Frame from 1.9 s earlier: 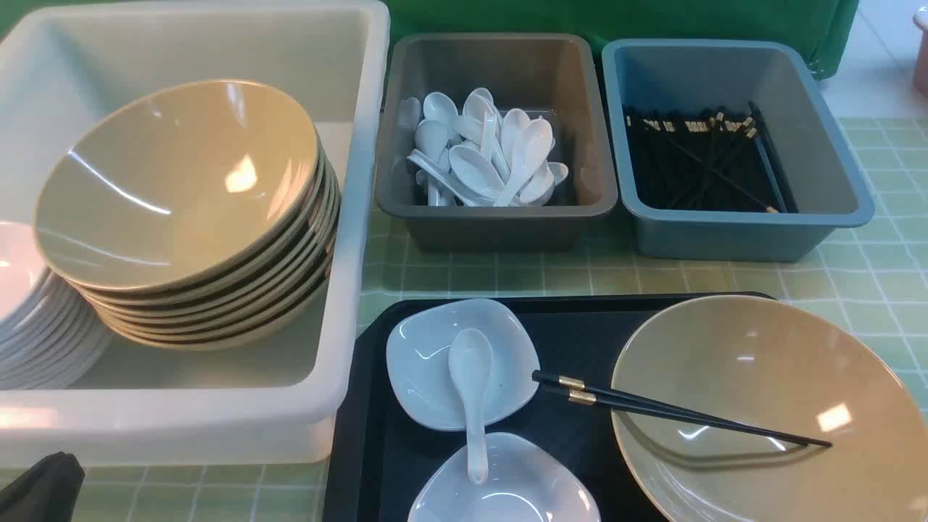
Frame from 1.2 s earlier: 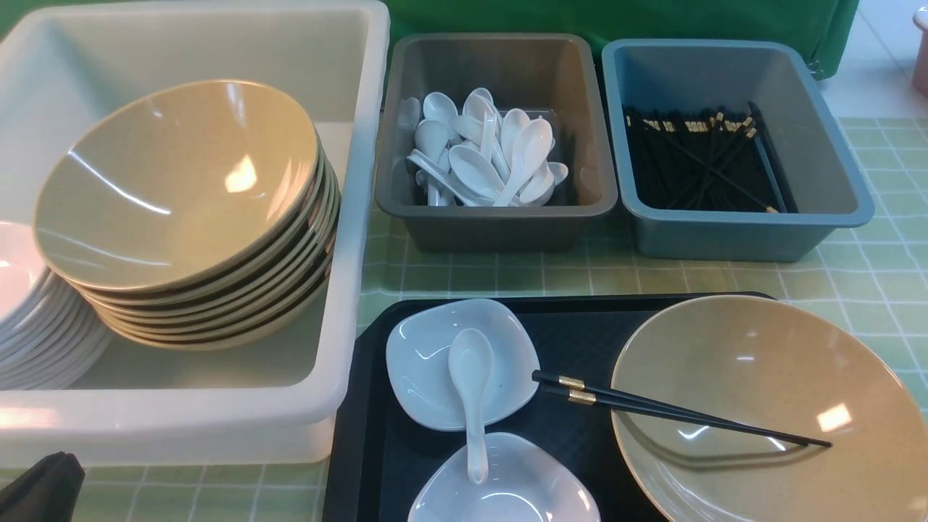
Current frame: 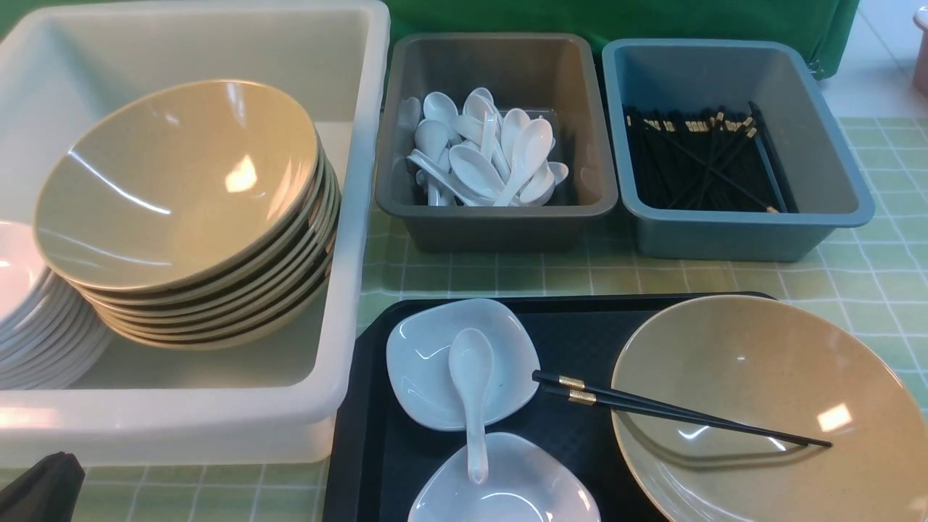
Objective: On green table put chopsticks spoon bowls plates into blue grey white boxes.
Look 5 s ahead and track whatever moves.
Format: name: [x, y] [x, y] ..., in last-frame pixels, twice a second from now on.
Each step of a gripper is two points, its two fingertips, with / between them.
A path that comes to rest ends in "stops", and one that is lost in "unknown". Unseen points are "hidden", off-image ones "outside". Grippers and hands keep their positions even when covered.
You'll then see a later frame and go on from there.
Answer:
black chopsticks with gold bands: [679, 412] [679, 412] [679, 412] [679, 412] [679, 412] [679, 412] [679, 412] [690, 392] [708, 359] [726, 326] [732, 157]
robot's left gripper: [71, 463]/[71, 463] [69, 461]/[69, 461] [34, 395]/[34, 395] outside outside [63, 241]/[63, 241] [193, 322]/[193, 322] [307, 368]/[307, 368] [306, 351]/[306, 351] [307, 352]/[307, 352] [311, 313]/[311, 313]
robot's right gripper: outside outside outside outside outside outside [787, 307]/[806, 290] [697, 389]/[696, 351] [673, 418]/[671, 390] [680, 373]/[680, 369] [723, 163]/[726, 161]

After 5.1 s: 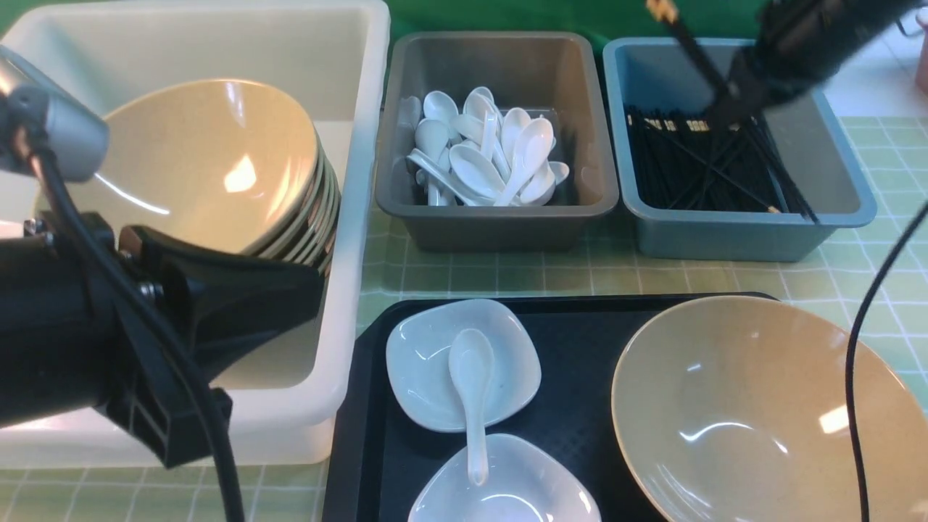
black chopsticks with gold bands: [731, 104] [726, 90] [729, 125] [708, 160] [708, 160] [708, 160] [708, 160] hidden [708, 160] stops
white soup spoon: [471, 394] [471, 394] [471, 394] [471, 394] [471, 394] [471, 394] [472, 387] [475, 349] [511, 168] [534, 81] [533, 118]
robot's left gripper: [315, 294]/[315, 294] [324, 283]/[324, 283] [327, 293]/[327, 294] [325, 287]/[325, 287] [270, 330]/[270, 330] [239, 335]/[239, 335] [239, 361]/[239, 361] [239, 363]/[239, 363] [239, 363]/[239, 363] [239, 359]/[239, 359] [253, 333]/[253, 333]
robot's right gripper: [716, 108]/[719, 107] [718, 96]/[720, 97] [722, 115]/[730, 119] [720, 22]/[747, 40] [627, 158]/[665, 154] [458, 444]/[511, 425] [435, 445]/[488, 432] [450, 433]/[465, 430] [526, 195]/[540, 197] [506, 102]/[534, 109] [535, 105]/[592, 101]

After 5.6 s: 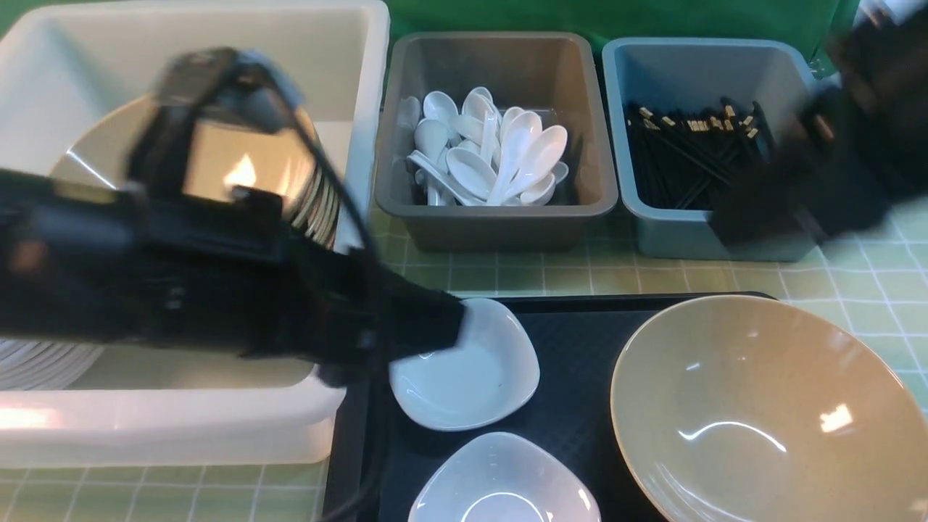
large tan bowl: [777, 432] [777, 432] [777, 432] [747, 382] [696, 299] [323, 85] [118, 111] [159, 165] [151, 176] [154, 175] [160, 174]
robot's left gripper: [413, 306]/[462, 336] [582, 326]/[650, 360] [642, 365]/[684, 383] [666, 388]/[667, 389] [602, 216]/[603, 217] [166, 3]/[168, 3] [19, 158]/[20, 156] [88, 211]/[91, 209] [59, 221]/[120, 185] [3, 86]/[103, 71] [392, 344]/[438, 400]
robot's right gripper: [709, 184]/[711, 182] [827, 338]/[829, 336] [839, 370]/[841, 366] [841, 373]/[844, 367] [822, 345]/[825, 337] [788, 250]/[790, 241] [776, 244]/[778, 235] [768, 242]/[771, 233] [768, 264]/[771, 253] [770, 298]/[772, 284] [770, 299]/[773, 283]

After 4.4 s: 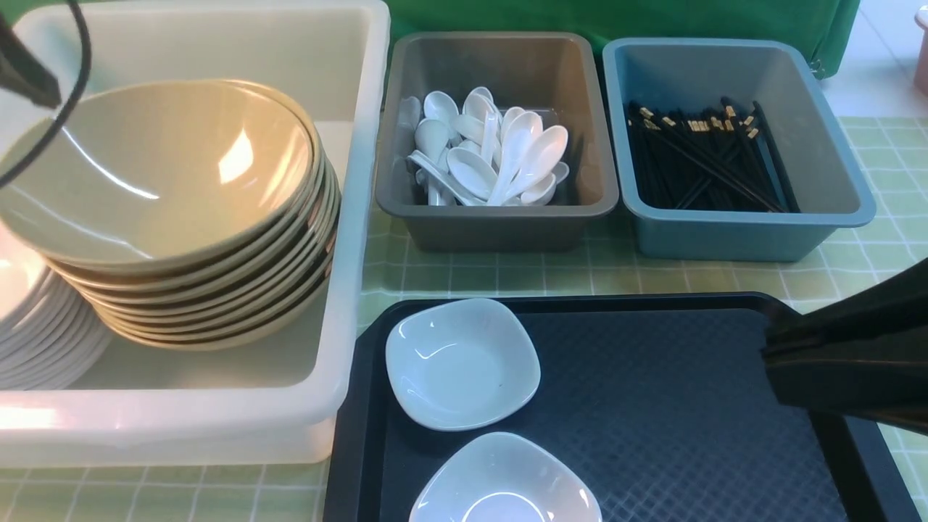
small white dish: [505, 502] [505, 502] [505, 502] [507, 505] [511, 509] [492, 434] [413, 277] [225, 271] [38, 265] [0, 266] [0, 269]
robot's left gripper: outside/[73, 86] [330, 242]/[390, 294] [461, 445]/[496, 486] [454, 471]/[488, 508] [460, 484]/[479, 505] [476, 471]/[477, 473] [317, 205]/[319, 206] outside outside outside outside
robot's right gripper: [770, 296]/[772, 283] [770, 299]/[772, 284] [769, 300]/[773, 282] [768, 290]/[773, 271] [768, 290]/[773, 270] [768, 291]/[773, 270] [750, 238]/[753, 211] [750, 221]/[753, 192] [751, 205]/[755, 175] [751, 200]/[756, 170] [751, 200]/[756, 167]

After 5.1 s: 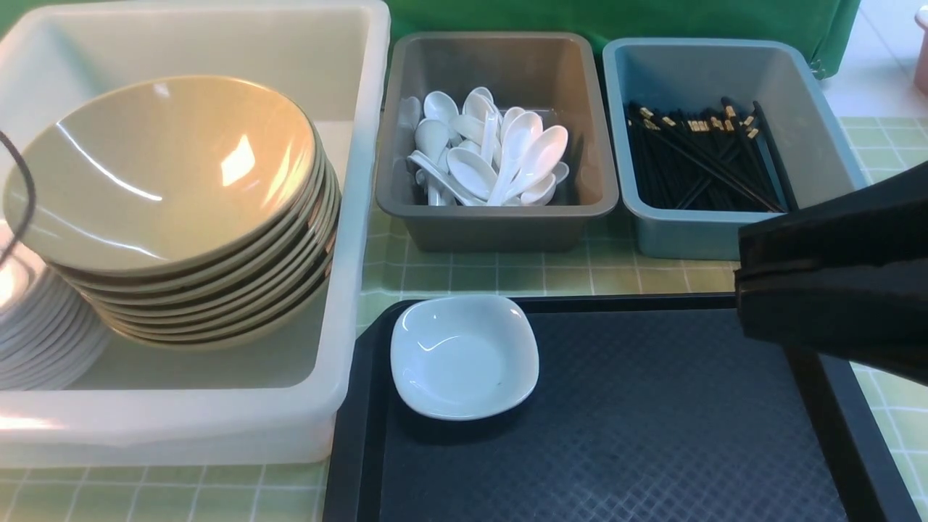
small white dish: [464, 357] [464, 357] [464, 357] [464, 357] [464, 357] [481, 346] [495, 319] [509, 281] hidden hidden hidden
robot's left gripper: outside outside [382, 279]/[443, 309] [478, 337]/[531, 367] [509, 353]/[565, 366] [534, 380]/[552, 387] [574, 343]/[575, 344] [566, 289]/[567, 290] [501, 60]/[503, 61] outside outside
robot's right gripper: [751, 201]/[756, 167] [751, 208]/[756, 171] [750, 227]/[754, 186] [749, 253]/[752, 212] [750, 287]/[751, 241] [753, 321]/[751, 270] [753, 326]/[751, 271] [754, 337]/[752, 278] [755, 342]/[753, 279] [750, 283]/[751, 224] [750, 281]/[750, 221]

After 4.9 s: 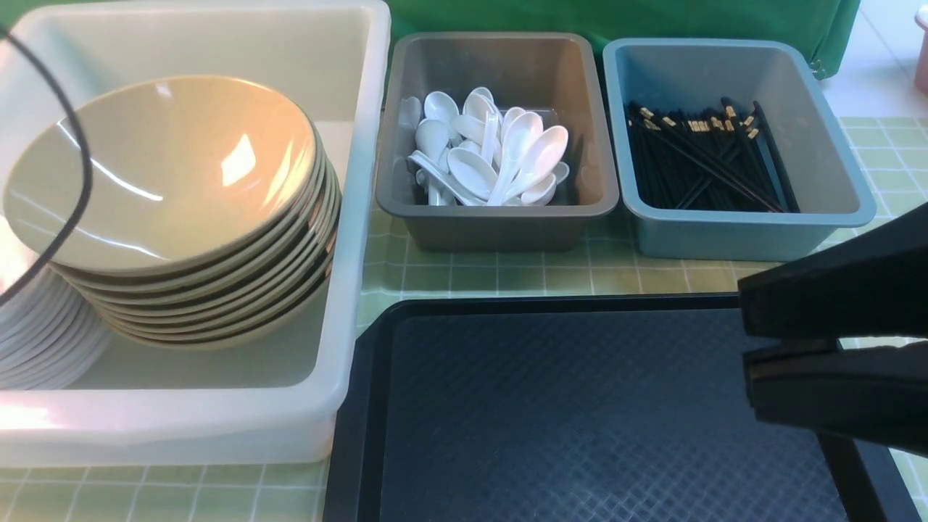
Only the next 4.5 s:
robot's left gripper: outside outside outside/[27, 263] outside/[19, 223] [112, 293]/[113, 294] outside outside outside [53, 409]/[53, 409] [94, 466]/[94, 466]
robot's right gripper: [750, 278]/[750, 218] [753, 314]/[749, 250] [754, 330]/[750, 265] [749, 270]/[752, 212] [892, 217]/[915, 204] outside outside outside stops

